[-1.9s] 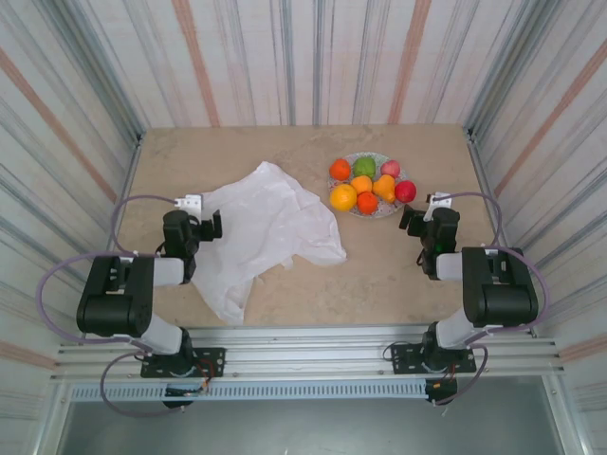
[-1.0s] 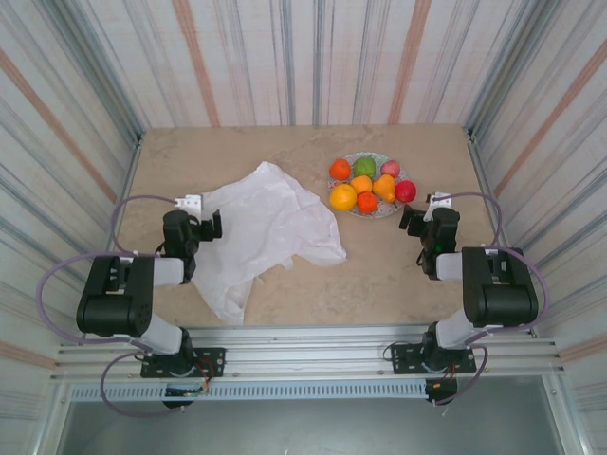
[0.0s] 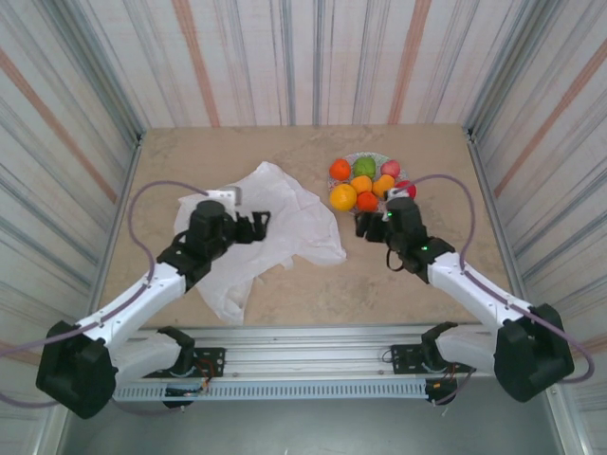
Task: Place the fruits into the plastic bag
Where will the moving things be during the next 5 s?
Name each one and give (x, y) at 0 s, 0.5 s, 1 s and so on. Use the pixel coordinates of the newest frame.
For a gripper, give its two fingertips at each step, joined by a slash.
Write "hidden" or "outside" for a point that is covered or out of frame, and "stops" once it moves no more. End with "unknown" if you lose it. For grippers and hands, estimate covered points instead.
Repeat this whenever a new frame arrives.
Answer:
white plastic bag: (255, 233) (255, 233) (245, 230) (258, 217) (260, 219) (257, 225) (261, 228) (266, 229) (272, 230) (268, 217) (264, 203)
robot's left gripper: (238, 214)/(267, 214) (256, 246)/(286, 252) (247, 249)/(276, 254) (239, 228)/(269, 233) (238, 216)/(264, 222) (265, 221)/(265, 221) (256, 197)/(256, 197) (259, 197)/(259, 197) (258, 197)/(258, 197) (258, 195)/(258, 195) (232, 165)/(232, 165)
robot's right gripper: (358, 216)/(386, 219) (326, 263)/(351, 261) (321, 250)/(321, 250) (311, 201)/(311, 201) (296, 186)/(296, 186) (299, 187)/(299, 187) (325, 199)/(349, 198) (313, 237)/(337, 232) (323, 246)/(348, 243) (310, 256)/(329, 257) (319, 213)/(322, 214)

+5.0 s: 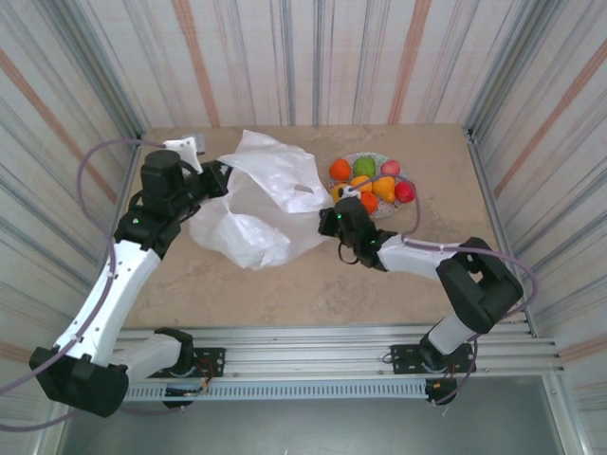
white plastic bag: (264, 203) (265, 209) (257, 214) (246, 220) stops
robot's left gripper: (231, 165)/(231, 165) (236, 178)/(236, 178) (240, 185)/(241, 185) (242, 185)/(242, 185) (243, 185)/(243, 185) (242, 184)/(242, 184) (242, 183)/(242, 183) (241, 184)/(241, 184) (241, 186)/(241, 186) (242, 187)/(243, 187) (245, 190)/(246, 190)
robot's right gripper: (321, 213)/(324, 213) (310, 203)/(322, 203) (296, 196)/(315, 195) (313, 223)/(338, 217) (356, 204)/(382, 207) (334, 198)/(364, 193) (332, 196)/(359, 190) (330, 198)/(355, 192) (329, 199)/(354, 192) (328, 197)/(351, 192) (338, 208)/(362, 205)

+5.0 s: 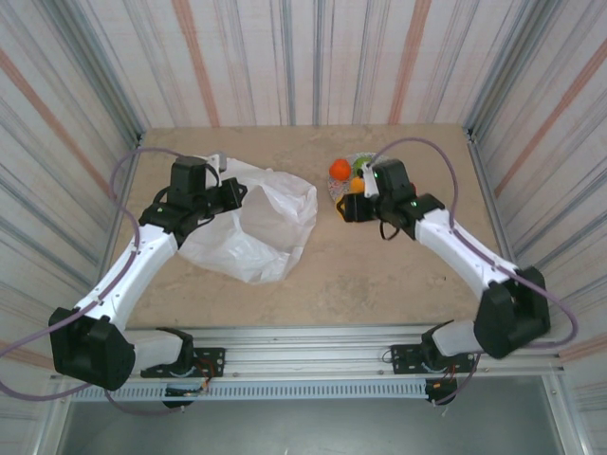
white plastic bag: (248, 222) (265, 227) (273, 228) (276, 225) (275, 217) (273, 220) (271, 221) (269, 218) stops
large yellow orange: (350, 206) (318, 245) (309, 253) (299, 235) (307, 207) hidden hidden hidden hidden (244, 225) (244, 225)
robot's left gripper: (245, 190)/(246, 190) (259, 190)/(259, 190) (266, 188)/(266, 188) (278, 195)/(278, 195) (286, 195)/(286, 195) (294, 198)/(294, 198) (297, 198)/(297, 198) (281, 191)/(281, 191) (265, 189)/(265, 189) stops
robot's right gripper: (338, 207)/(362, 204) (308, 247)/(328, 242) (304, 258)/(323, 250) (286, 233)/(307, 225) (293, 215)/(314, 208) (275, 219)/(296, 215) (268, 224)/(290, 225) (276, 220)/(301, 221) (300, 214)/(326, 213) (350, 197)/(380, 203) (355, 202)/(384, 205)

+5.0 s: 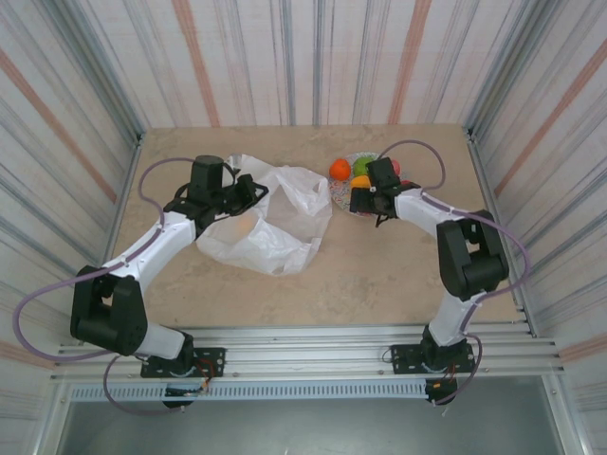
robot's left gripper: (267, 190)/(267, 190) (267, 190)/(267, 190) (268, 191)/(268, 191) (269, 191)/(269, 191) (274, 194)/(274, 194) (278, 192)/(278, 192) (279, 189)/(279, 189) (275, 187)/(275, 187) (273, 188)/(273, 188) (273, 188)/(274, 188) (287, 193)/(287, 193)
robot's right gripper: (355, 202)/(384, 205) (359, 205)/(377, 205) (358, 209)/(377, 209) (307, 245)/(324, 239) (273, 227)/(289, 221) (263, 209)/(280, 208) (254, 214)/(272, 214) (273, 215)/(298, 211) (319, 199)/(347, 196) (291, 230)/(317, 221) (305, 215)/(335, 212)

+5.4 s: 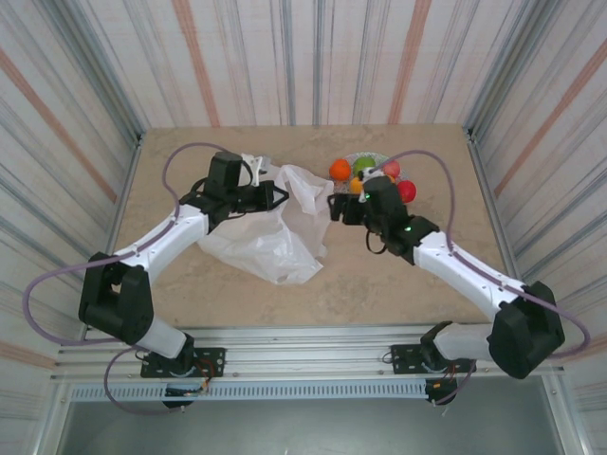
red apple: (405, 191) hidden (405, 191) (404, 191) (404, 191) (406, 191) (391, 197) hidden hidden hidden hidden
robot's right gripper: (330, 200)/(360, 201) (396, 189)/(426, 197) (402, 187)/(424, 199) (398, 187)/(415, 198) (399, 186)/(415, 197) (399, 186)/(412, 195) (406, 180)/(419, 189) (323, 239)/(336, 240) (274, 228)/(287, 227) (262, 219)/(276, 220) (261, 220)/(281, 223)

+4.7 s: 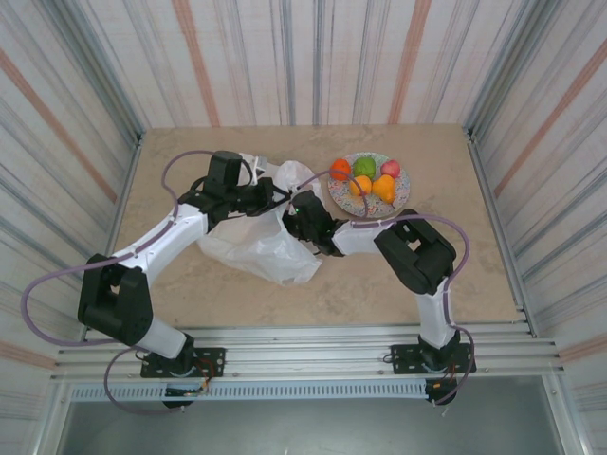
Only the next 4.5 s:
yellow pear: (384, 188) (384, 188) (384, 188) (384, 188) (384, 188) (384, 188) (387, 190) (387, 191) (381, 200) (322, 223)
robot's left gripper: (289, 197)/(289, 197) (286, 196)/(286, 195) (280, 194)/(280, 194) (277, 191)/(277, 191) (277, 191)/(277, 191) (278, 192)/(278, 192) stops
robot's right gripper: (261, 219)/(277, 221) (265, 221)/(286, 224) (292, 215)/(313, 219) (351, 196)/(375, 203) (386, 187)/(413, 194) (378, 185)/(404, 191) (376, 187)/(398, 192) (378, 189)/(395, 192) (373, 198)/(389, 201) (312, 239)/(326, 238)

